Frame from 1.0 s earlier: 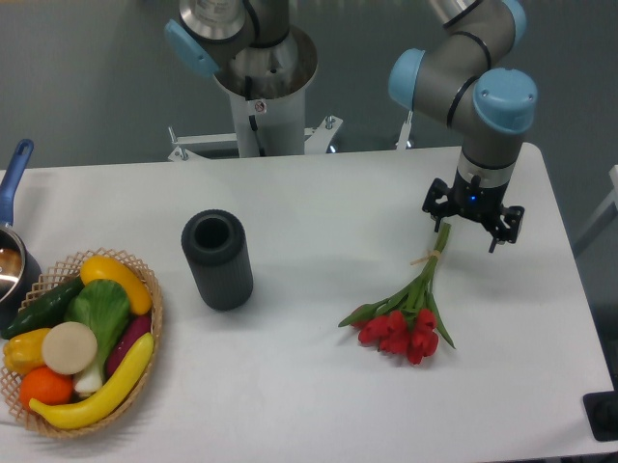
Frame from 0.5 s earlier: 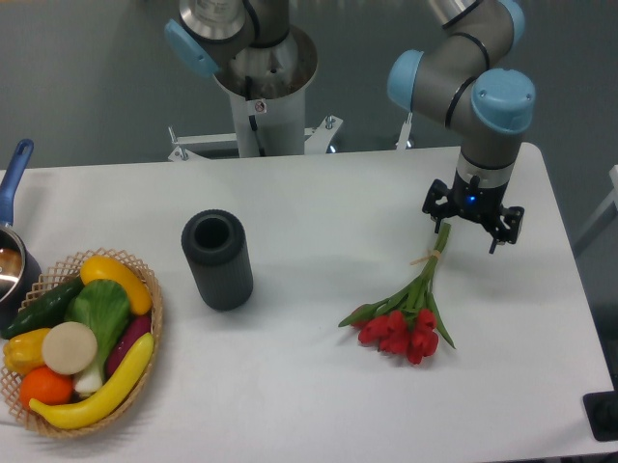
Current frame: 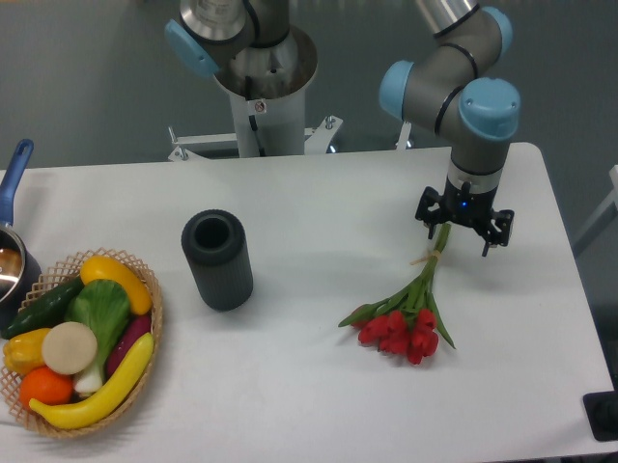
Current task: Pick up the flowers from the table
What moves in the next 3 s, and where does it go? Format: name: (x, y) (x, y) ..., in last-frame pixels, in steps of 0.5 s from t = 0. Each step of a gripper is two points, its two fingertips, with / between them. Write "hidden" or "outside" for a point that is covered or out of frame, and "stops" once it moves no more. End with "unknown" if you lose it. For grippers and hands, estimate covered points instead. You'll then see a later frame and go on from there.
bouquet of red tulips: (407, 309) (407, 309) (407, 309) (408, 307) (425, 297) (455, 287) (474, 279)
gripper: (484, 249)/(435, 234) (469, 270)/(422, 253) (453, 282)/(413, 265) (427, 281)/(422, 279) (442, 267)/(442, 267) (474, 251)/(474, 251) (497, 239)/(497, 239)

